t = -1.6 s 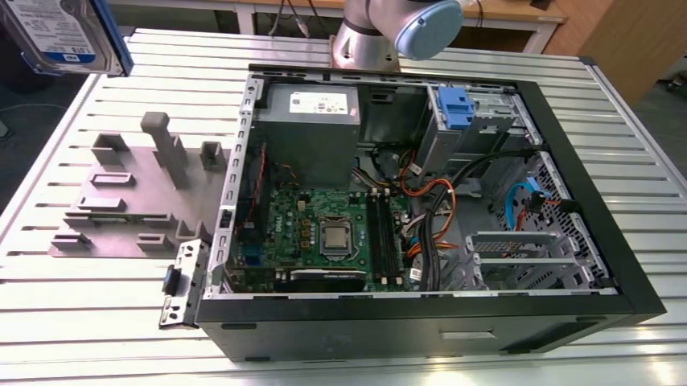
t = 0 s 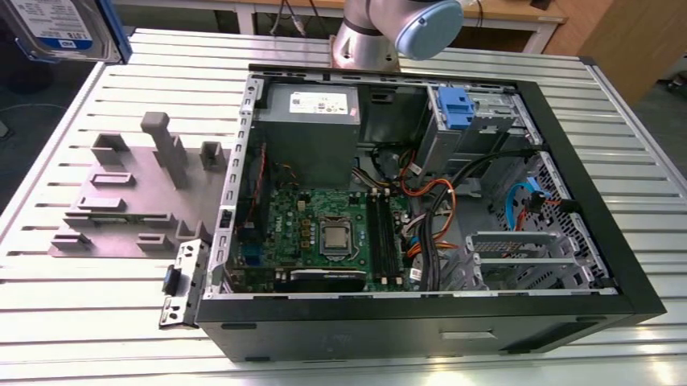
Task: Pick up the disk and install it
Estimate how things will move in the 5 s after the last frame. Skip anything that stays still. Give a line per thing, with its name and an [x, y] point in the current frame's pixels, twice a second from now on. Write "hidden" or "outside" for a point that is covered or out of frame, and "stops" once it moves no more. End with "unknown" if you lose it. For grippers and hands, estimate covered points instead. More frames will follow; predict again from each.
hard disk in blue caddy: [52, 14] [54, 14] [56, 14] [58, 15] [60, 15] [64, 16] [69, 16] [75, 16] [80, 17] [85, 17] [90, 17]

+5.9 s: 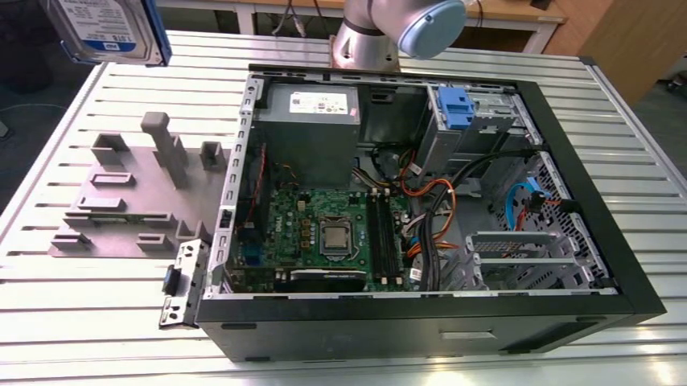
hard disk in blue caddy: [99, 17] [99, 20] [97, 23] [95, 27] [100, 29] [106, 30] [111, 30] [114, 31] [118, 31] [122, 31] [126, 31]

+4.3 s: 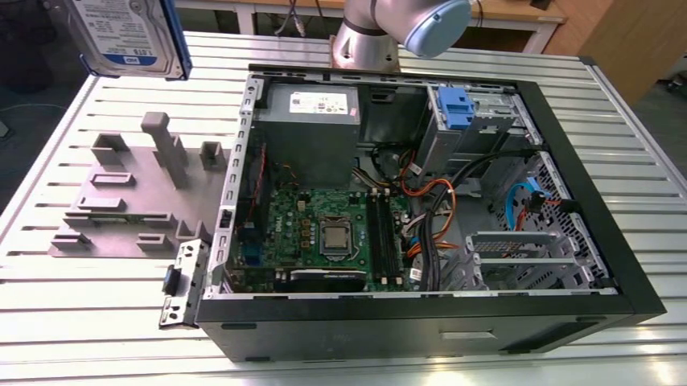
hard disk in blue caddy: [120, 31] [124, 31] [129, 31] [133, 31] [137, 31] [143, 32] [148, 32] [154, 32] [158, 32] [162, 32] [165, 32]

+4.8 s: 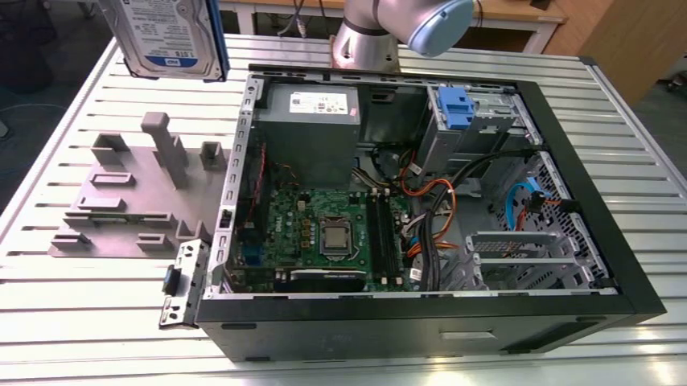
hard disk in blue caddy: [164, 32] [167, 32] [170, 32] [173, 32] [176, 32] [175, 36] [177, 38] [182, 38] [187, 38] [192, 38] [198, 39]

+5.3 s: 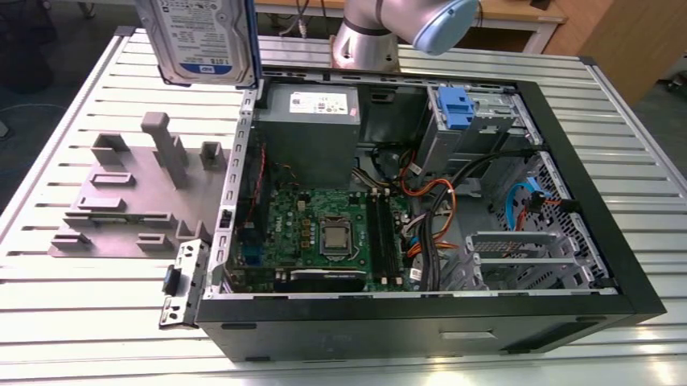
hard disk in blue caddy: [201, 39] [203, 39] [204, 39] [205, 39] [205, 39] [207, 39] [209, 39] [210, 39] stops

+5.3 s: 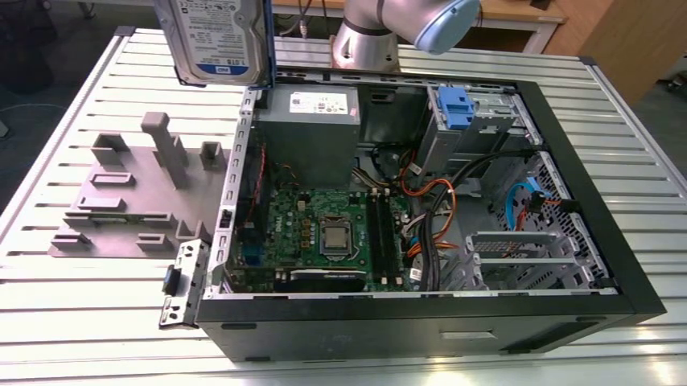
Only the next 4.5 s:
hard disk in blue caddy: [217, 39] [218, 39] [220, 39] [222, 39] [224, 39] [226, 39] [232, 40] [239, 42] [246, 44] [253, 46]

